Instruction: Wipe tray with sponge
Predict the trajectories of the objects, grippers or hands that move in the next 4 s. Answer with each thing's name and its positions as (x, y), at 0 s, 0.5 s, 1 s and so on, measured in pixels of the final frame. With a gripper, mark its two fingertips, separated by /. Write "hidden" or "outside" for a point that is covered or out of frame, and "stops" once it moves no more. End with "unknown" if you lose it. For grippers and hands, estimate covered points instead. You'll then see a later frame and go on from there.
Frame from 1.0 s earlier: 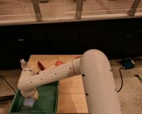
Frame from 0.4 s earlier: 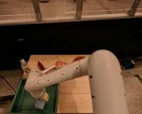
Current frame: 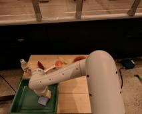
blue sponge: (44, 100) (37, 98) (37, 103) (43, 102) (41, 99) (36, 101) (43, 102) (44, 102) (44, 102)
robot's right gripper: (43, 98)/(42, 98) (37, 96)/(36, 96) (35, 101)/(34, 100) (44, 100)/(43, 100) (40, 96)/(39, 96) (33, 99)/(32, 99) (42, 100)/(41, 100) (44, 100)/(43, 99) (44, 100)/(43, 99)

